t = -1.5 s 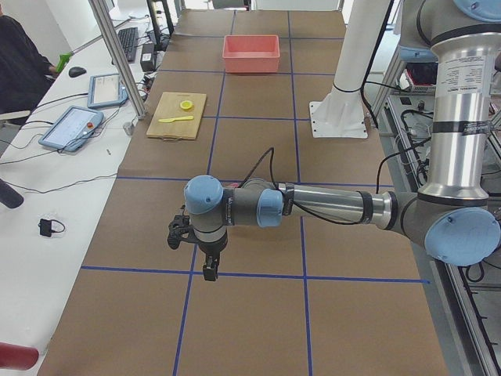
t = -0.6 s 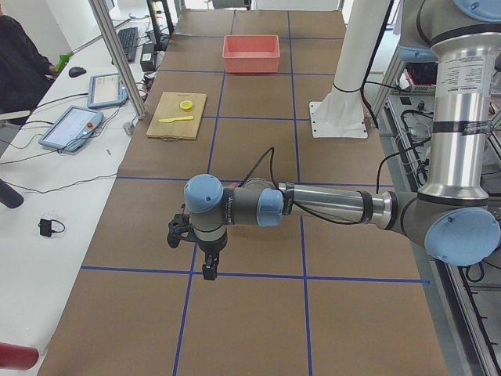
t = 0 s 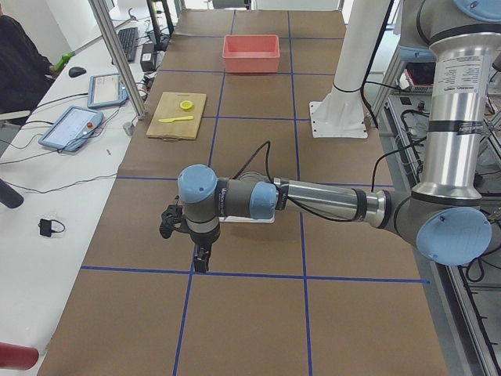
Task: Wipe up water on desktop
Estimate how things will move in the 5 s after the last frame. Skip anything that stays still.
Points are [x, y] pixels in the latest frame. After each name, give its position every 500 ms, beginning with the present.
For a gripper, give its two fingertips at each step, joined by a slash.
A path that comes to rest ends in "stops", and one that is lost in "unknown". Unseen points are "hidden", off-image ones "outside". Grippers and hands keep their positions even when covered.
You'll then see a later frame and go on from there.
pink cloth: [236, 202] [236, 202] [236, 202] [236, 202] [236, 202] [236, 202] [236, 202] [232, 196] [226, 189] [212, 162] [195, 129]
robot's left gripper: [205, 269]/[213, 242] [198, 266]/[206, 239] [203, 237]/[206, 210] [222, 216]/[220, 191] [230, 207]/[227, 185] [235, 203]/[233, 184] [236, 198]/[235, 192] [236, 193]/[236, 192] [228, 180]/[228, 179] [211, 152]/[211, 152] [196, 122]/[196, 121]
robot's right gripper: [248, 9]/[250, 3] [248, 9]/[249, 2] [248, 9]/[250, 2] [248, 9]/[250, 2] [248, 9]/[250, 2] [248, 9]/[249, 2] [248, 9]/[249, 2] [248, 9]/[249, 2] [245, 8]/[246, 1] [236, 7]/[235, 0] [229, 14]/[225, 7]

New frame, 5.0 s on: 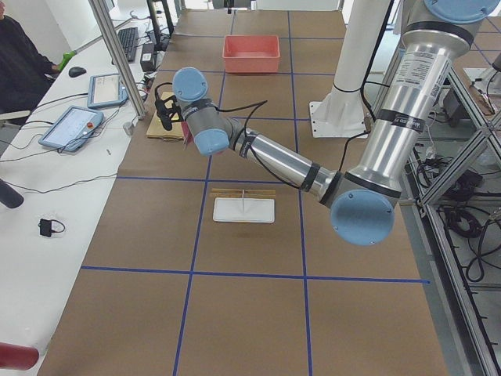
pink cloth: [195, 129] [203, 119] [210, 108] [220, 95] [231, 82] [238, 73] stops
robot's left gripper: [196, 123]/[196, 122] [196, 100]/[196, 99] [203, 94]/[202, 93] [213, 81]/[213, 80] [225, 68]/[224, 67] [232, 60]/[231, 59] stops
robot's right gripper: [229, 13]/[226, 7] [227, 18]/[220, 14] [227, 20]/[216, 17] [233, 32]/[220, 31] [235, 40]/[221, 38] [240, 50]/[225, 46] [245, 55]/[230, 52] [244, 58]/[229, 54] [244, 58]/[230, 54] [239, 59]/[233, 57] [236, 58]/[236, 58]

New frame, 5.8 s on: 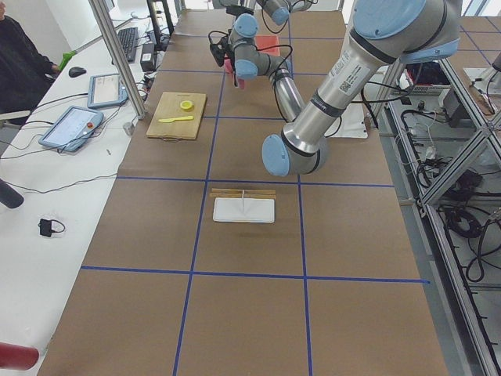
pink cloth: [236, 72] hidden hidden hidden hidden [252, 85] [271, 92] [286, 99] [277, 98] [263, 92] [249, 87]
robot's left gripper: [231, 75]/[223, 57] [222, 92]/[216, 72] [211, 102]/[208, 84] [205, 115]/[202, 97] [195, 124]/[191, 106] [196, 141]/[193, 124] [199, 153]/[196, 137] [200, 158]/[198, 142] [200, 160]/[198, 144] [200, 164]/[198, 147] [200, 166]/[198, 150]
robot's right gripper: [235, 53]/[235, 53] [227, 43]/[227, 42] [228, 49]/[228, 49] [236, 59]/[235, 59] [246, 70]/[246, 70] [257, 81]/[257, 81] [273, 88]/[273, 88] [292, 89]/[292, 89] [273, 91]/[273, 91] [248, 83]/[248, 83] [234, 72]/[234, 72]

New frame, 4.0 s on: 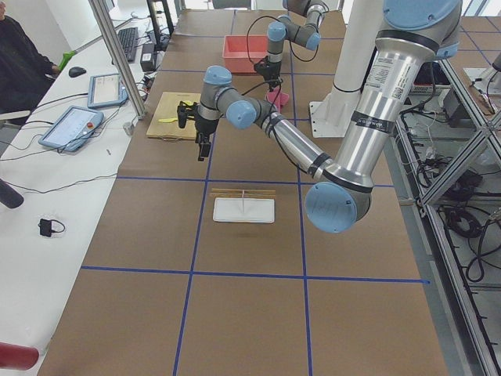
pink cloth: [277, 98] [263, 92] [248, 87] [238, 84] [242, 91] [251, 94] [259, 96] [254, 92] [240, 84] [234, 71] [230, 54]
robot's left gripper: [200, 160]/[198, 144] [200, 164]/[198, 148] [200, 166]/[198, 150] [200, 178]/[199, 161] [191, 223]/[198, 202] [188, 247]/[197, 224] [187, 247]/[196, 224] [185, 243]/[194, 220] stops
robot's right gripper: [272, 91]/[272, 91] [247, 83]/[247, 83] [234, 72]/[233, 72] [238, 76]/[237, 76] [254, 87]/[254, 86] [280, 95]/[280, 95] [271, 95]/[271, 94] [249, 84]/[248, 83] [237, 74]/[237, 74] [227, 65]/[227, 64] [218, 45]/[218, 45]

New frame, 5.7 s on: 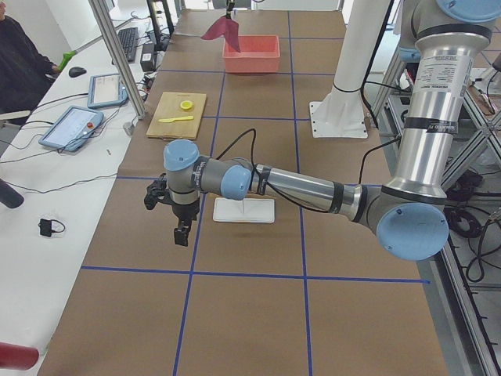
pink cloth: [224, 31] [234, 35] [238, 50] [240, 57] stops
robot's left gripper: [185, 244]/[193, 221] [187, 242]/[195, 219] [187, 242]/[195, 218] [186, 241]/[195, 217] [186, 250]/[196, 224] [202, 279]/[210, 250] [206, 284]/[213, 255] stops
robot's right gripper: [229, 18]/[229, 18] [243, 16]/[243, 16] [245, 19]/[245, 16] [244, 23]/[245, 15] [241, 15]/[241, 7] [241, 10]/[241, 2] [243, 7]/[244, 1] [247, 8]/[249, 2] stops

